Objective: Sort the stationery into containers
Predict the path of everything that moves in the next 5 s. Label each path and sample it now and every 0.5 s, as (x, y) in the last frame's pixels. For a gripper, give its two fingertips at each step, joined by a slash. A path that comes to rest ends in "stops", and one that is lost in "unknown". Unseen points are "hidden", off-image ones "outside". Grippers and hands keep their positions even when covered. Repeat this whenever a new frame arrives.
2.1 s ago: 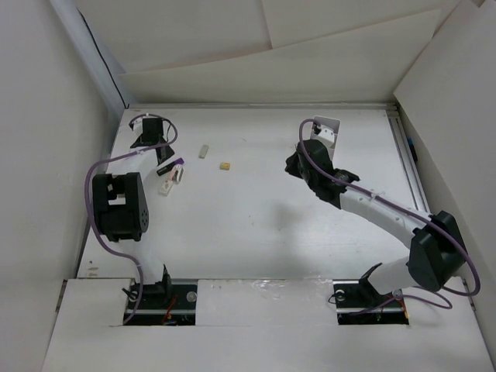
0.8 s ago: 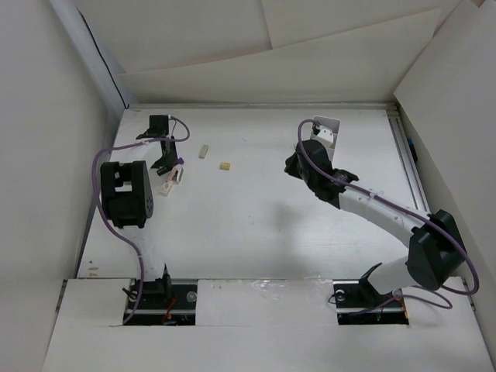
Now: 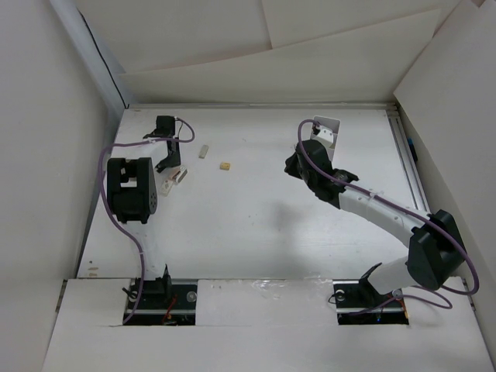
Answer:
black highlighter with purple cap: (167, 164) (169, 164) (166, 159) hidden (246, 184) (258, 187) (260, 184) (285, 162) (315, 139) (320, 137) (317, 140)
left gripper: (155, 168)/(179, 164) (158, 167)/(177, 165) (157, 162)/(175, 159) (180, 149)/(194, 146) (227, 187)/(238, 183) (252, 201)/(261, 195) (256, 204)/(266, 193) (254, 186)/(267, 189) (249, 168)/(265, 184) (248, 167)/(263, 183) (246, 166)/(260, 182)
right gripper: (286, 162)/(286, 170) (286, 162)/(286, 170) (276, 164)/(280, 172) (268, 165)/(277, 175) (259, 166)/(273, 177) (256, 173)/(268, 182) (258, 173)/(266, 181) (285, 153)/(290, 161) (319, 131)/(324, 138) (323, 129)/(327, 137) (315, 130)/(318, 140)

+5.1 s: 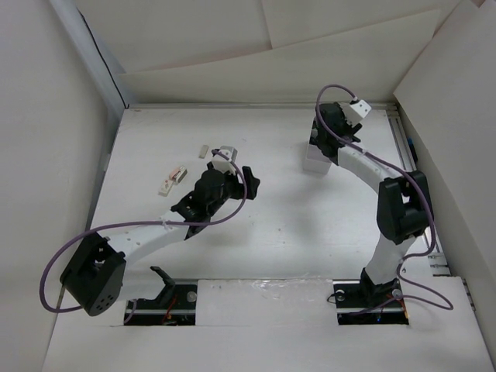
left gripper: (246, 166)/(260, 181) (210, 162)/(238, 162) (207, 158)/(243, 172) (210, 154)/(242, 171) (214, 159)/(236, 169) (260, 159)/(272, 162) (301, 155)/(309, 157) (314, 155)/(323, 157) (311, 151)/(321, 161) (226, 133)/(246, 141) (193, 140)/(224, 150)
right gripper: (314, 130)/(317, 140) (309, 153)/(310, 160) (298, 159)/(300, 167) (298, 158)/(300, 166) (300, 157)/(302, 166) (329, 154)/(328, 165) (342, 153)/(341, 165) (345, 154)/(344, 166) (344, 154)/(343, 166) (339, 157)/(338, 168) (332, 159)/(333, 170)

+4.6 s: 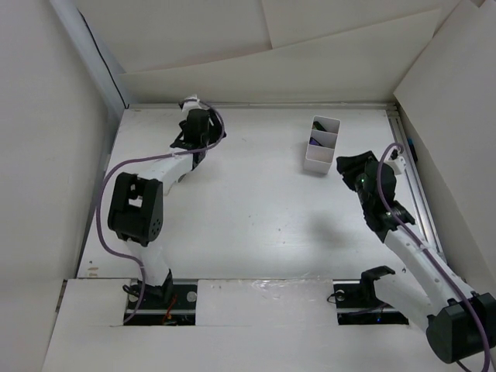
left gripper: (203, 128)/(226, 136) (190, 143)/(224, 155) (187, 142)/(219, 150) (197, 150)/(215, 152) (247, 147)/(257, 151) (311, 137)/(319, 140) (314, 151)/(322, 154) (309, 147)/(319, 159) (258, 149)/(271, 171) (200, 160)/(219, 180) (162, 168)/(185, 187)
right gripper: (337, 157)/(337, 168) (331, 160)/(332, 170) (329, 160)/(330, 170) (329, 160)/(329, 170) (337, 155)/(337, 167) (347, 153)/(346, 166) (345, 155)/(343, 167) (343, 156)/(342, 168) (340, 158)/(340, 169) (336, 160)/(337, 171) (334, 161)/(336, 172)

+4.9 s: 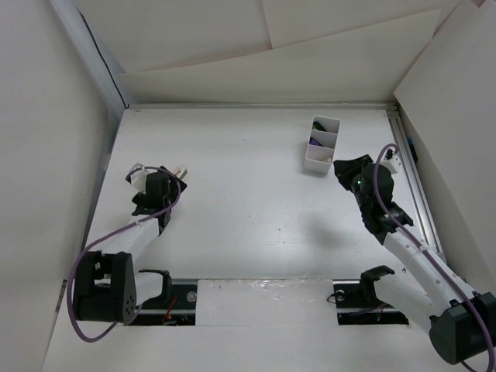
left gripper: (163, 167)/(187, 186) (159, 173)/(181, 190) (155, 179)/(176, 193) (158, 183)/(171, 191) (160, 183)/(172, 189) (211, 173)/(222, 178) (274, 160)/(284, 163) (307, 145)/(316, 152) (270, 127)/(281, 147) (218, 130)/(233, 156) (188, 151)/(206, 169)
right gripper: (334, 161)/(336, 172) (334, 160)/(336, 171) (335, 159)/(336, 171) (334, 159)/(336, 170) (335, 158)/(336, 170) (338, 157)/(339, 170) (343, 156)/(343, 169) (346, 155)/(345, 169) (344, 157)/(344, 170) (340, 159)/(340, 171) (335, 160)/(336, 172)

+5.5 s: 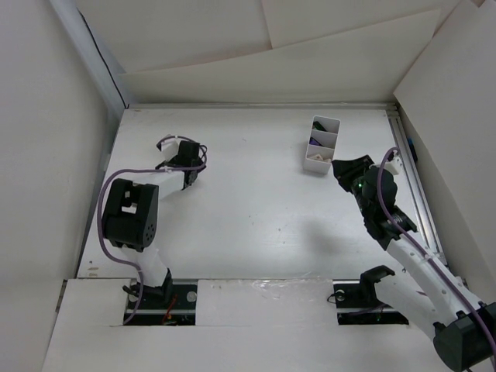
pink and white mini stapler: hidden hidden hidden hidden hidden (181, 169) (186, 170) hidden hidden (317, 152) (319, 155)
left gripper: (183, 159)/(201, 172) (173, 159)/(195, 168) (176, 159)/(199, 169) (177, 158)/(201, 169) (174, 156)/(199, 163) (171, 159)/(195, 159) (180, 163)/(197, 163) (243, 150)/(254, 154) (296, 141)/(304, 148) (317, 140)/(325, 147) (320, 138)/(328, 147)
right gripper: (332, 160)/(334, 172) (332, 160)/(334, 172) (332, 160)/(334, 172) (332, 160)/(334, 172) (331, 160)/(333, 172) (330, 160)/(333, 171) (331, 160)/(333, 171) (338, 157)/(339, 170) (344, 156)/(344, 170) stops

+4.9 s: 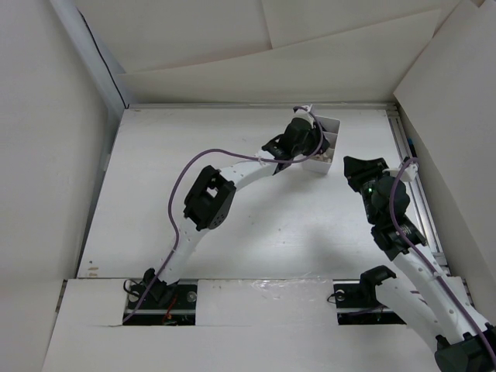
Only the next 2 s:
left gripper: (320, 141)/(329, 147) (318, 124)/(328, 145) (273, 144)/(289, 162) (216, 173)/(241, 183) (213, 182)/(236, 188)
right gripper: (344, 157)/(344, 170) (344, 157)/(344, 170) (339, 156)/(343, 174) (333, 156)/(341, 177) (337, 160)/(345, 178)

